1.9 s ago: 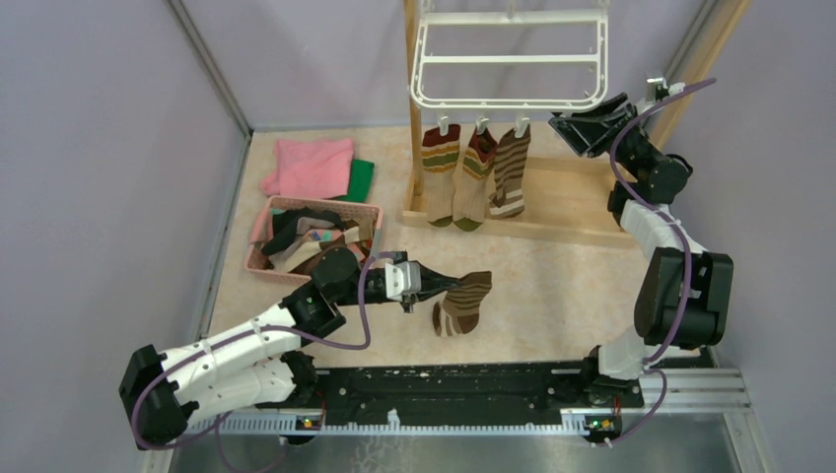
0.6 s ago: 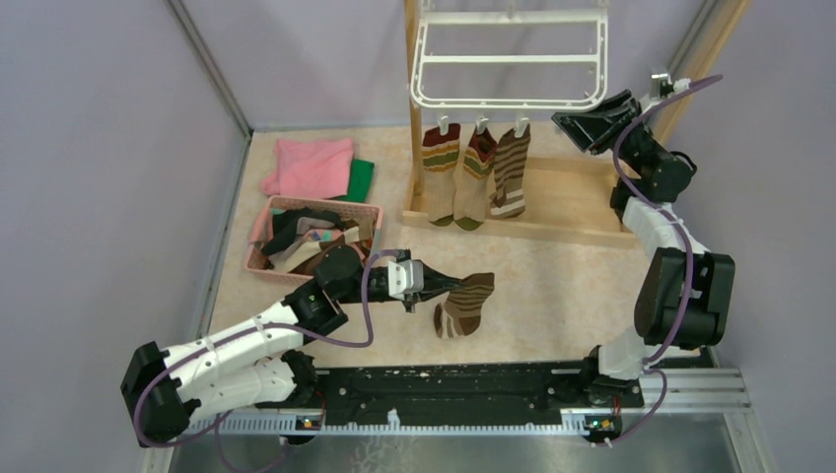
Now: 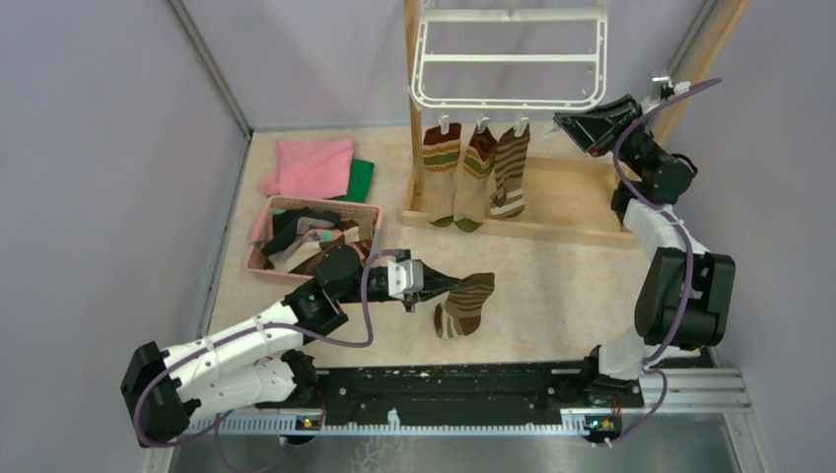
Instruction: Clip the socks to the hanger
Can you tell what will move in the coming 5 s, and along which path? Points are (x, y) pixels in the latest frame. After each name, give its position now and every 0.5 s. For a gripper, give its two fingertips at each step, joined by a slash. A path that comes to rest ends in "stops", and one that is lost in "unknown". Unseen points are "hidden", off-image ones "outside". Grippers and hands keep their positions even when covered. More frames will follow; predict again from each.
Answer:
robot's left gripper: (465, 285)/(465, 285) (465, 281)/(465, 281) (464, 272)/(464, 272) stops
robot's right gripper: (557, 113)/(557, 110) (557, 113)/(557, 112) (549, 111)/(549, 110) (542, 121)/(542, 118) (542, 132)/(542, 124) (545, 140)/(547, 122) (545, 138)/(552, 113) (542, 126)/(547, 104) (543, 119)/(545, 108) stops

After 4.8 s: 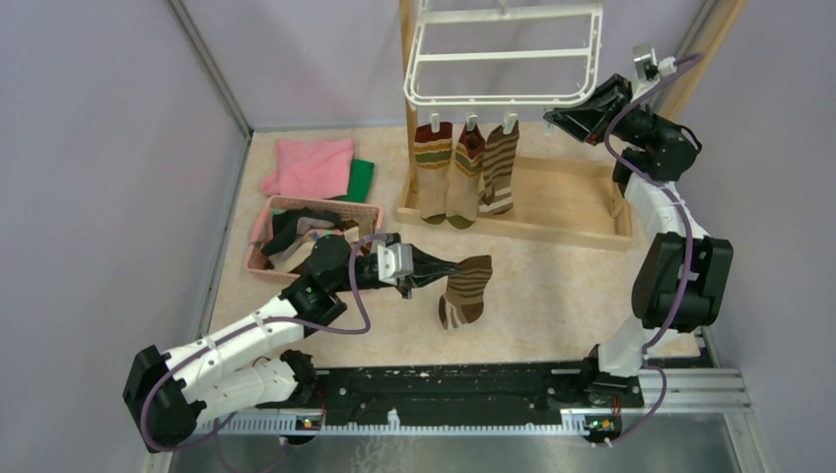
brown striped sock: (466, 290) (466, 290) (466, 290) (466, 290) (480, 267) (498, 241) (518, 214) (511, 199) (515, 204) (527, 192) (537, 183)
robot's left gripper: (461, 268)/(461, 268) (461, 267)/(461, 267) (461, 268)/(461, 268) (461, 268)/(461, 268) (468, 253)/(468, 253) (500, 199)/(500, 199) (510, 178)/(510, 178) (510, 175)/(510, 175) (512, 172)/(512, 172) (527, 159)/(527, 159) (536, 143)/(536, 143)
robot's right gripper: (544, 112)/(544, 108) (543, 117)/(543, 105) (543, 115)/(545, 101) (544, 109)/(544, 106) (545, 108)/(545, 106) (545, 106)/(544, 104) (544, 100)/(544, 99) stops

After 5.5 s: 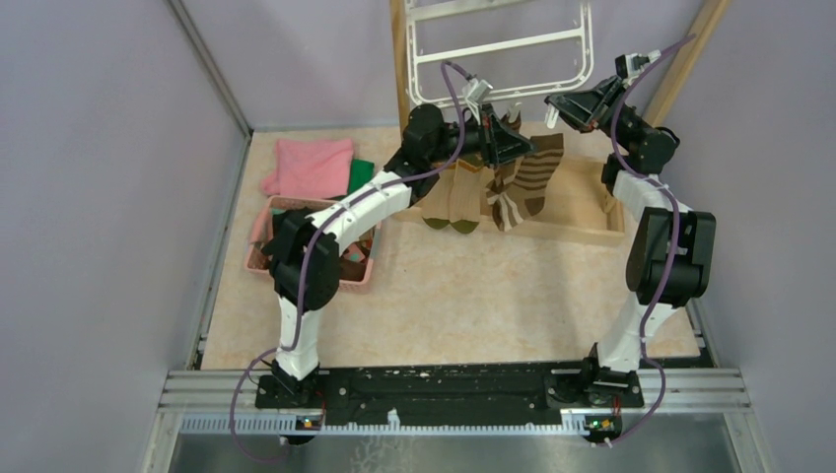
brown striped sock: (533, 179) (538, 175) (536, 173) (535, 169) (535, 174) (540, 171) (537, 176) (538, 174) (536, 168) (534, 166) (527, 161)
robot's left gripper: (536, 146)/(536, 146) (540, 136)/(540, 136) (538, 139)/(538, 139) (539, 130)/(539, 130) (540, 138)/(540, 138) (543, 138)/(543, 138) (543, 134)/(543, 134) (543, 131)/(543, 131) (541, 126)/(541, 126) (537, 122)/(537, 122) (537, 119)/(537, 119)

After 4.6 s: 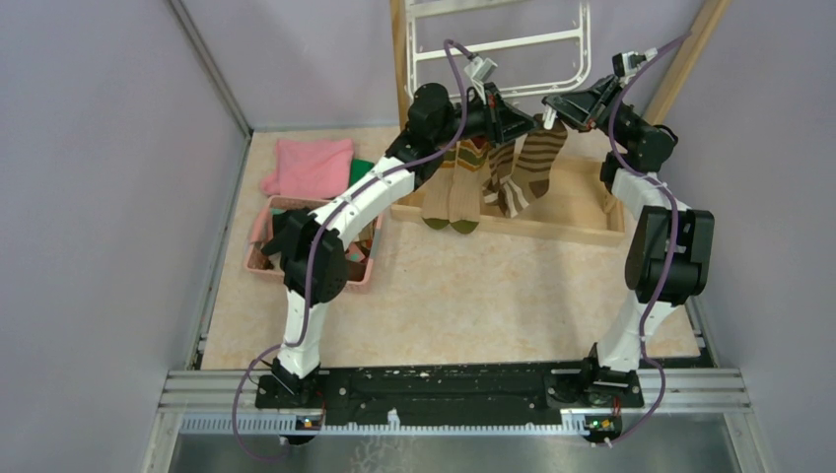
brown striped sock: (533, 166) (525, 159) (523, 161) (524, 165) (534, 163) (525, 158) (531, 159) (526, 152) (506, 161) (485, 164) (478, 164)
tan sock with red cuff: (438, 175) (438, 175) (438, 175) (439, 175) (434, 174) (424, 168) stops
tan sock with red cuff: (468, 176) (468, 176) (468, 176) (467, 176) (464, 178) (455, 173) (456, 170) (455, 175) (452, 175) stops
brown striped sock: (500, 159) (499, 157) (499, 158) (503, 158) (498, 154) (490, 167) (492, 163) (488, 162) (478, 171) (468, 169) (462, 167)
robot's left gripper: (537, 122)/(537, 122) (536, 117)/(536, 117) (535, 115)/(535, 115) (536, 116)/(536, 116) (524, 128)/(531, 134) (490, 153)/(500, 173) (444, 208)/(457, 239) (404, 227)/(423, 262) (396, 236)/(418, 266) (393, 235)/(417, 264) (389, 235)/(413, 264)
robot's right gripper: (543, 98)/(542, 99) (543, 99)/(541, 99) (544, 99)/(540, 100) (546, 99)/(537, 101) (557, 114)/(551, 115) (558, 142)/(568, 135) (532, 180)/(557, 161) (537, 167)/(560, 154) (500, 174)/(501, 172) (459, 167)/(460, 167) (455, 163)/(455, 162)

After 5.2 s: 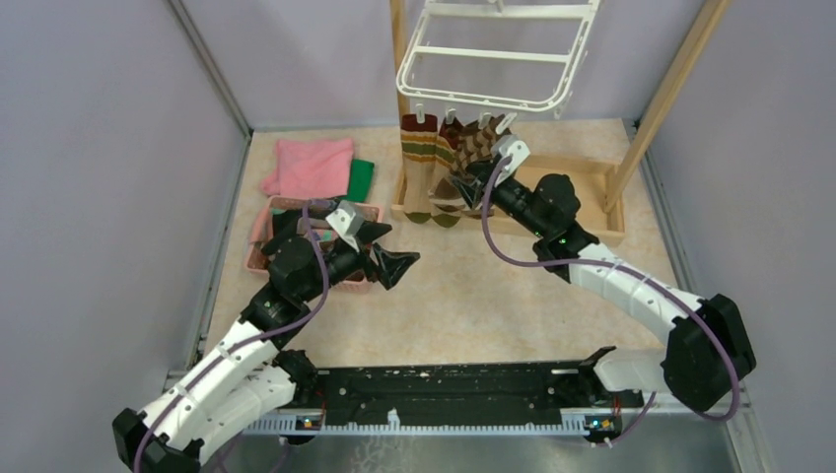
brown striped sock: (478, 162) (528, 158) (537, 153) (531, 160) (533, 166) (533, 163) (533, 162) (533, 169) (533, 177) (526, 181) (477, 171)
white clip hanger: (496, 50) (495, 47) (494, 46) (494, 46) (494, 46) (494, 46) (496, 46) (511, 47) (526, 48) (539, 47) (539, 39)
tan sock with red cuff: (418, 167) (421, 169) (425, 171) (426, 171) (425, 171) (425, 171) (427, 170) (432, 165) (438, 160) (441, 152) (430, 128)
tan sock with red cuff: (447, 172) (451, 174) (456, 175) (457, 175) (456, 175) (456, 175) (458, 175) (462, 173) (466, 171) (466, 166) (443, 141)
brown striped sock: (461, 166) (481, 169) (491, 170) (492, 171) (491, 172) (490, 171) (489, 170) (493, 170) (497, 171) (495, 169) (458, 151)
robot's left gripper: (392, 227)/(418, 252) (397, 180)/(422, 190) (392, 143)/(408, 139) (400, 127)/(414, 124) (403, 118)/(417, 115) (401, 109)/(416, 106) (407, 104)/(421, 100) (415, 90)/(429, 86) (410, 89)/(426, 87) (396, 102)/(412, 103) (391, 111)/(408, 114)
robot's right gripper: (449, 176)/(461, 164) (491, 196)/(519, 174) (575, 94)/(612, 89) (594, 48)/(609, 59) (592, 20)/(601, 29) (570, 26)/(581, 33) (573, 35)/(577, 37) (586, 47)/(588, 50) (618, 49)/(620, 52) (609, 64)/(611, 67) (570, 78)/(572, 81)

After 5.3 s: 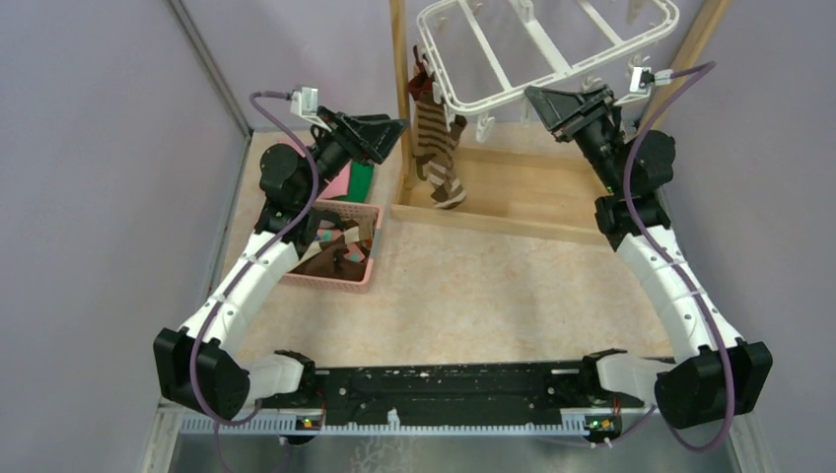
brown striped sock: (444, 163) (433, 148) (440, 155) (440, 165) (446, 167) (452, 170) (460, 170) stops
robot's left gripper: (388, 115)/(405, 120) (383, 118)/(402, 124) (387, 135)/(407, 146) (383, 158)/(403, 176) (384, 173)/(405, 190) (374, 185)/(400, 203) (364, 214)/(393, 226) (340, 228)/(370, 235) (326, 233)/(355, 245) (350, 229)/(371, 233) (346, 214)/(366, 227)
robot's right gripper: (528, 88)/(531, 89) (512, 90)/(518, 92) (513, 96)/(524, 97) (514, 116)/(530, 115) (512, 121)/(529, 120) (521, 138)/(547, 134) (512, 200)/(539, 187) (497, 234)/(520, 216) (493, 239)/(514, 220) stops

